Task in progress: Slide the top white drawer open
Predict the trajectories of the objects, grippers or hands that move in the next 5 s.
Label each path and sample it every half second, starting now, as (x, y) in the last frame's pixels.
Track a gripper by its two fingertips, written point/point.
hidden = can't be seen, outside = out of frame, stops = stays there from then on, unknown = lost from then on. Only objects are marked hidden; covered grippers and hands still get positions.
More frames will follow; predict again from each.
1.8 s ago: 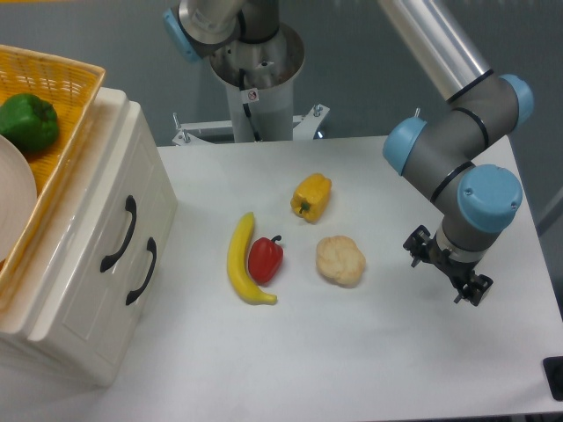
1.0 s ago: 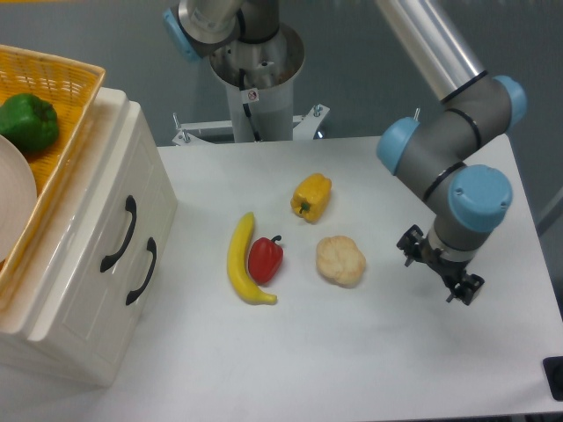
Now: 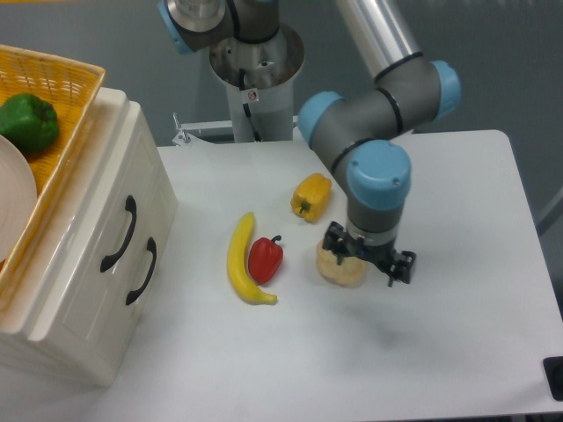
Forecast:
gripper: (388, 281)/(341, 262) (313, 267)/(263, 252) (245, 258)/(196, 242) (217, 254)/(165, 238) (200, 253)/(147, 237) (183, 251)/(130, 236) (174, 249)/(121, 234) (174, 251)/(121, 236) (175, 251)/(123, 237) (187, 252)/(134, 239) (190, 253)/(138, 238)

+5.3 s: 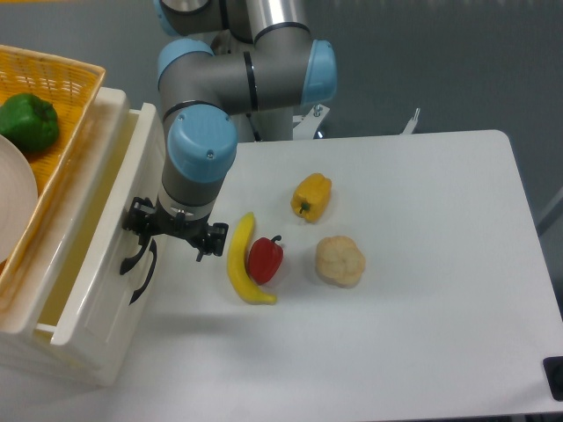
white drawer with black handle: (102, 232) (112, 234) (120, 235) (128, 237) (135, 237) (138, 238) stops
gripper: (198, 255)/(146, 240) (215, 258)/(163, 243) (236, 261)/(185, 245) (254, 262)/(203, 248) (264, 263)/(213, 249) (274, 262)/(222, 249) (277, 263)/(226, 250) (281, 263)/(230, 251) (300, 273)/(246, 261) (359, 276)/(309, 261) (412, 273)/(367, 248)

